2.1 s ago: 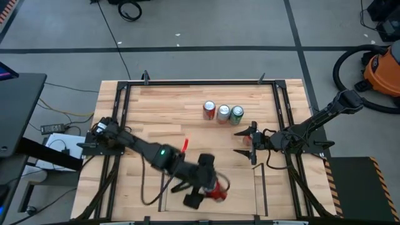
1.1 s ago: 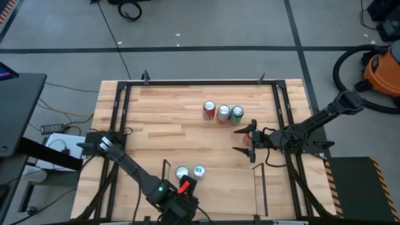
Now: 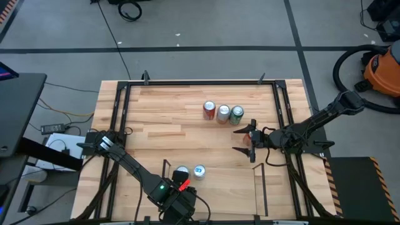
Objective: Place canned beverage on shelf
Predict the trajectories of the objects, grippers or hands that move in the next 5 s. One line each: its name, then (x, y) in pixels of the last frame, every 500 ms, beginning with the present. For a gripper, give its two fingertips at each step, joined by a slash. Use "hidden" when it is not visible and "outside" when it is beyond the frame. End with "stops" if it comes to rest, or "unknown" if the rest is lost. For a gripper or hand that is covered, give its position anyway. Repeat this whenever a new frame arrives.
robot's left gripper: (185, 188)/(181, 206) (186, 188)/(183, 205) (187, 186)/(185, 206) (189, 187)/(186, 207) (188, 188)/(185, 206) (186, 188)/(186, 204) (186, 186)/(187, 204) (186, 183)/(187, 202) (189, 159)/(191, 178) (190, 142)/(189, 157) (190, 126)/(189, 139)
robot's right gripper: (232, 147)/(233, 132) (232, 147)/(233, 132) (232, 147)/(233, 132) (232, 147)/(233, 131) (232, 147)/(233, 131) (232, 147)/(233, 131) (232, 147)/(233, 131) (232, 147)/(233, 131) (230, 145)/(232, 129) (229, 138)/(233, 123) (237, 135)/(242, 122)

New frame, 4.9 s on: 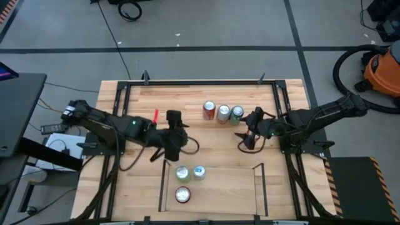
robot's left gripper: (189, 127)/(188, 140) (189, 123)/(188, 137) (178, 115)/(178, 129) (178, 117)/(177, 130) (175, 109)/(177, 122) (174, 107)/(177, 119) (175, 118)/(178, 130) (175, 122)/(178, 133) stops
robot's right gripper: (235, 134)/(240, 121) (243, 139)/(249, 123) (249, 138)/(255, 125) (251, 142)/(256, 131) (243, 152)/(244, 139) (235, 171)/(237, 156) (241, 182)/(246, 168) (234, 182)/(240, 169) (219, 180)/(224, 166) (224, 179)/(228, 165) (240, 183)/(245, 169)

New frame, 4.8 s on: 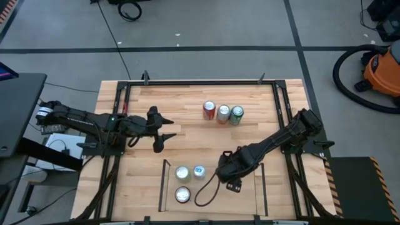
robot's right gripper: (234, 181)/(238, 167) (244, 185)/(249, 170) (241, 186)/(246, 169) (231, 176)/(236, 158) (235, 169)/(242, 152) (237, 178)/(244, 162) (236, 180)/(242, 164) (230, 157)/(235, 141) (235, 138)/(240, 123) (238, 123)/(243, 108) (239, 119)/(243, 104)

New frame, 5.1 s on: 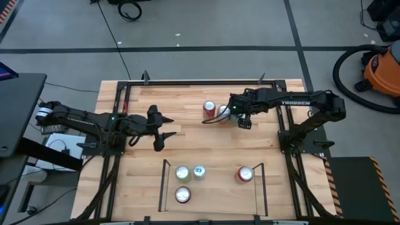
green soda can: (236, 115) (236, 115) (236, 115) (233, 115) (229, 123) (225, 147) (218, 167) hidden hidden hidden hidden
robot's right gripper: (241, 118)/(244, 102) (237, 120)/(240, 106) (236, 125)/(237, 112) (233, 123)/(238, 112) (229, 132)/(237, 122) (228, 156)/(228, 142) (223, 174)/(220, 158) (233, 198)/(226, 181) (244, 209)/(240, 191) (248, 208)/(247, 190) (246, 212)/(246, 192)

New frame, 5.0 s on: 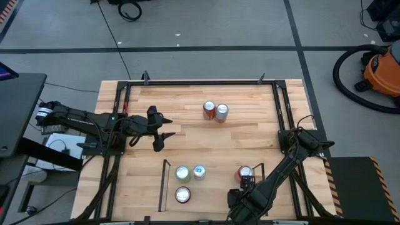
robot's right gripper: (246, 212)/(246, 192) (246, 213)/(246, 192) (240, 203)/(239, 181) (225, 181)/(223, 162) (217, 154)/(215, 136) (214, 131)/(213, 115) (212, 119)/(214, 104) (219, 115)/(222, 100) (219, 116)/(223, 102) (218, 117)/(221, 105) (219, 122)/(224, 111)

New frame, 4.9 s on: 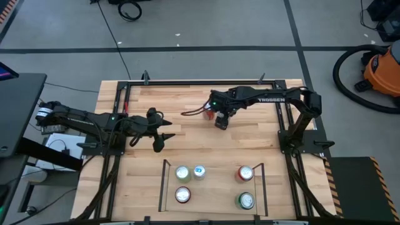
silver and orange can: (221, 115) (221, 136) (220, 162) (218, 182) (213, 191) (217, 199) hidden hidden hidden hidden hidden
robot's right gripper: (219, 121)/(225, 110) (215, 134)/(220, 123) (224, 171)/(218, 156) (220, 186)/(214, 170) (216, 198)/(215, 181) (216, 205)/(215, 188) (221, 209)/(218, 192) (220, 207)/(217, 190) (220, 208)/(216, 191) (221, 210)/(216, 190) (219, 209)/(216, 187)

